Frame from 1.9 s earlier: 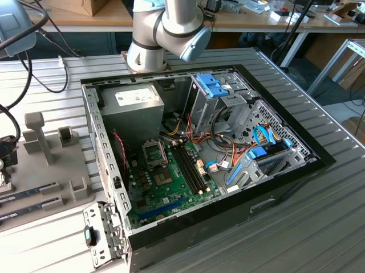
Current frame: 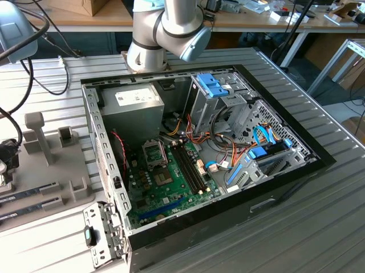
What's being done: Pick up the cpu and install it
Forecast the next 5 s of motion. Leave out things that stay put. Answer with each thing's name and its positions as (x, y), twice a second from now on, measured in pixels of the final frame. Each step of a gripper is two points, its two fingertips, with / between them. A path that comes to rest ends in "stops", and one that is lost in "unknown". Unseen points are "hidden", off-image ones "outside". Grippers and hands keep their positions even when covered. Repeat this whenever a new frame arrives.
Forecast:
gripper: (9, 179)/outside (9, 179)/outside (6, 180)/outside (6, 180)/outside (6, 180)/outside (4, 177)/outside stops

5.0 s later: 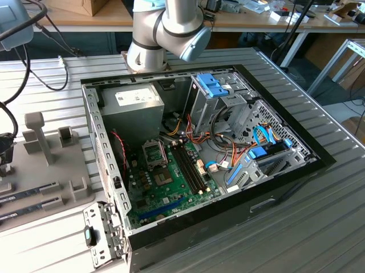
gripper: (2, 175)/outside (1, 174)/outside (1, 173)/outside (0, 172)/outside outside outside outside outside outside stops

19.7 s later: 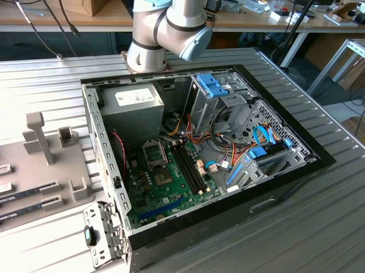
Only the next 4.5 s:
square silver CPU chip: hidden hidden hidden hidden hidden hidden (0, 107) (1, 107) (3, 107) (10, 106)
gripper: outside outside outside outside (0, 109)/outside (4, 109)/outside (8, 108)/outside (13, 108)/outside (18, 107)/outside (25, 106)/outside

